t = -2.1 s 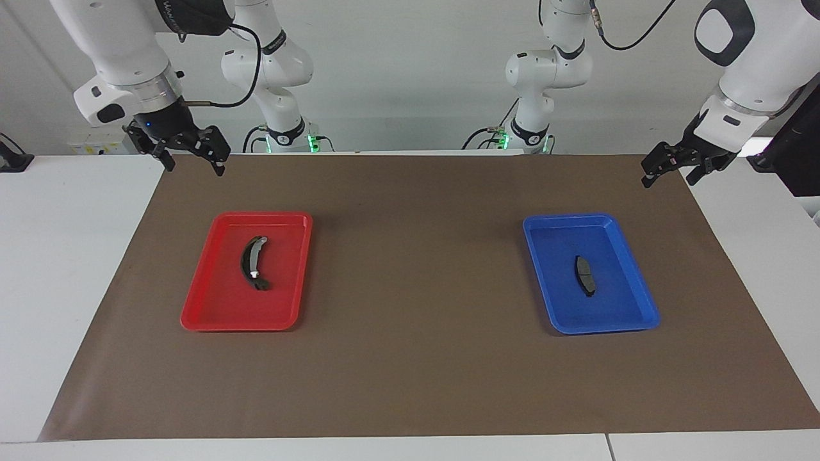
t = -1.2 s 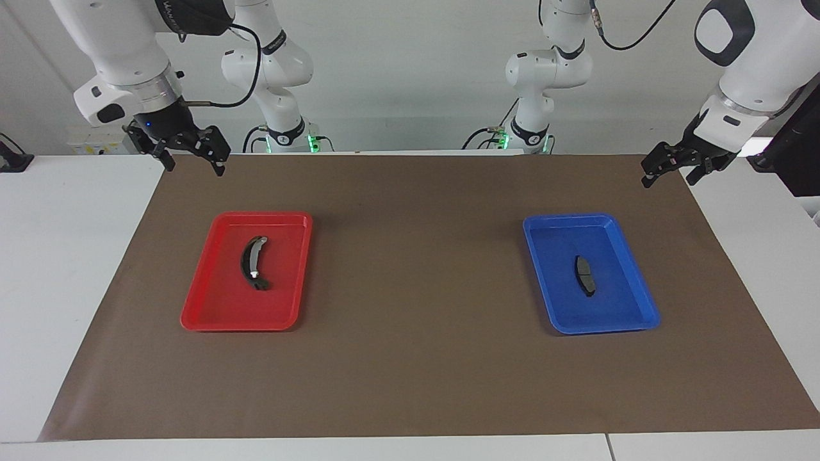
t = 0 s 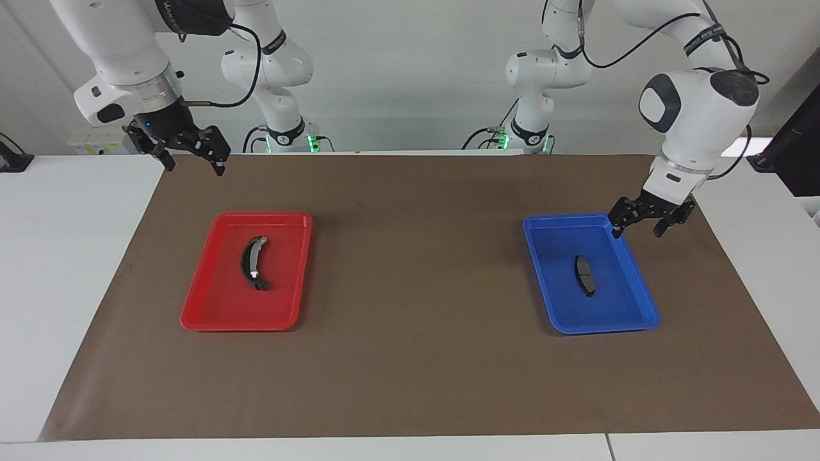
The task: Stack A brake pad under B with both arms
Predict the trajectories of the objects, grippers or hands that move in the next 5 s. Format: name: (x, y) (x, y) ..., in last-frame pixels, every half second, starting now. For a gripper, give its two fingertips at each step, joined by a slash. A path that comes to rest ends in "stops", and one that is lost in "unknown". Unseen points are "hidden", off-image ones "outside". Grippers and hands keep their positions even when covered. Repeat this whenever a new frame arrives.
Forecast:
small flat dark brake pad: (584, 275) (584, 275) (584, 275) (585, 274) (582, 271) (544, 266) (476, 269) (437, 273) stops
curved black and grey brake shoe: (254, 262) (254, 262) (254, 262) (254, 262) (254, 262) (254, 262) (254, 262) (254, 262) (254, 262) (254, 262) (275, 260)
robot's left gripper: (620, 234)/(659, 232) (597, 262)/(633, 261) (581, 275)/(615, 274) (576, 276)/(599, 276) (582, 268)/(596, 268) (534, 264)/(549, 263) (452, 270)/(466, 268) (423, 273)/(440, 272) (433, 271)/(467, 268) (535, 260)/(570, 255) (618, 226)/(655, 222)
robot's right gripper: (172, 168)/(219, 173) (172, 168)/(219, 173) (172, 168)/(219, 173) (172, 168)/(219, 173) (172, 168)/(219, 173) (178, 188)/(223, 193) (210, 244)/(250, 245) (232, 263)/(267, 261) (234, 267)/(268, 265) stops

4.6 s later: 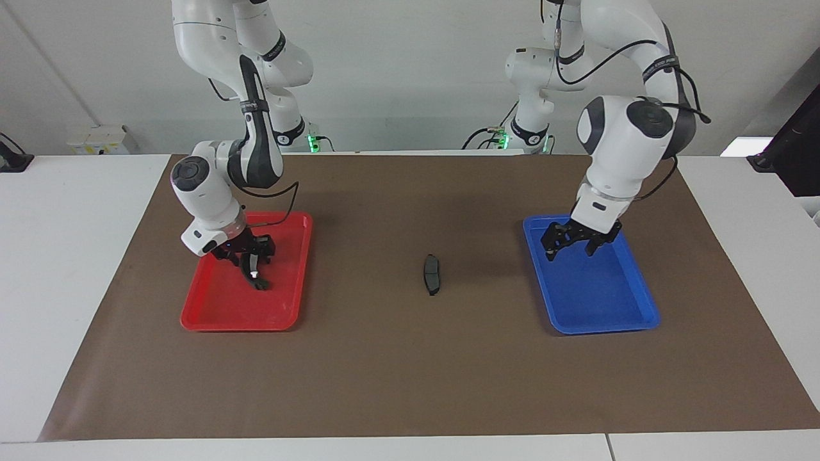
curved black and grey brake shoe: (254, 262) (280, 260) (306, 257) (348, 256) (409, 260) (426, 265) (430, 268) stops
robot's left gripper: (552, 257)/(588, 252) (629, 217)/(668, 213) (655, 193)/(695, 190) (653, 193)/(692, 190) (653, 192)/(693, 189) (648, 182)/(689, 179) stops
robot's right gripper: (237, 264)/(267, 262) (241, 266)/(262, 265) (260, 264)/(277, 263) (334, 253)/(351, 254) (395, 258)/(411, 260) (414, 266)/(429, 267) (416, 270)/(431, 271) (418, 270)/(433, 271) (419, 271)/(434, 272) (415, 271)/(438, 272) (403, 271)/(438, 273)

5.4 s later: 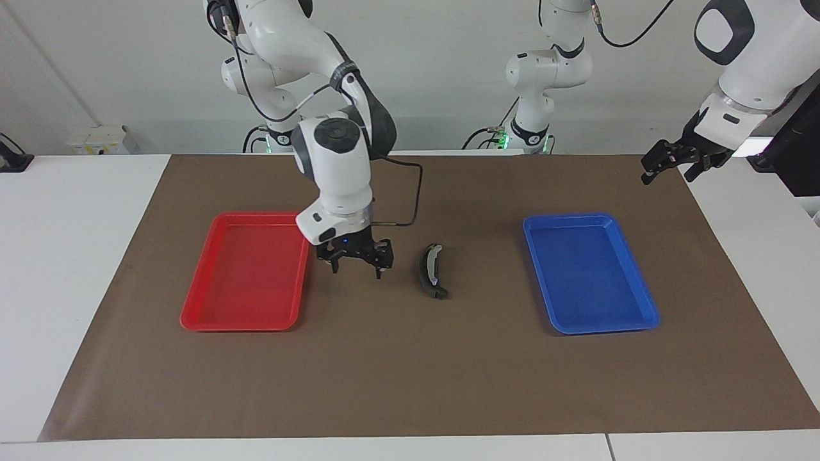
robot's right gripper: (333, 270)/(373, 276) (241, 238)/(283, 246) (183, 208)/(225, 215) (165, 172)/(211, 178) (165, 166)/(212, 171) stops

